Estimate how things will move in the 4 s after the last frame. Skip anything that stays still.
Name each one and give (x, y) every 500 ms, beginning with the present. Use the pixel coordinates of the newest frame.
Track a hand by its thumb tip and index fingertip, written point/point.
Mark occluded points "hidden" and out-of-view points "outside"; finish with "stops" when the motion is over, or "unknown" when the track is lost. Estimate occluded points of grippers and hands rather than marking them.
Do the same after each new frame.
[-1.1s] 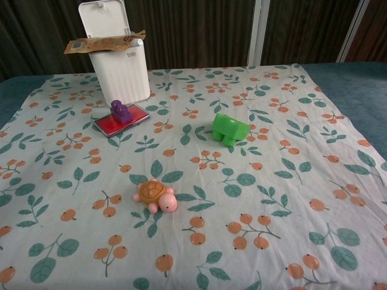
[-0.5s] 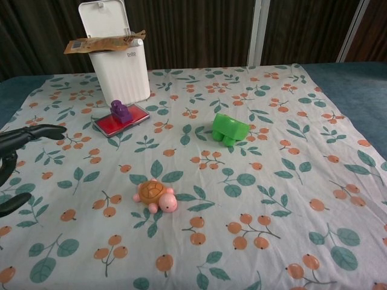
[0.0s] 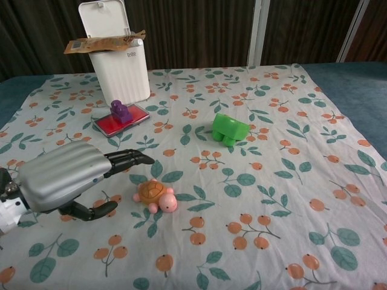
pink and orange toy turtle: (155, 196) (155, 197) (154, 200) (158, 199) (162, 199) (165, 196) (163, 196) (166, 202) (166, 202)
robot hand: (116, 204)/(154, 162) (134, 210)/(164, 181) (147, 206)/(159, 191) (150, 204)/(162, 189) (150, 203)/(166, 187) (154, 198)/(165, 186) (147, 196)/(166, 172) (121, 185)/(154, 130) outside

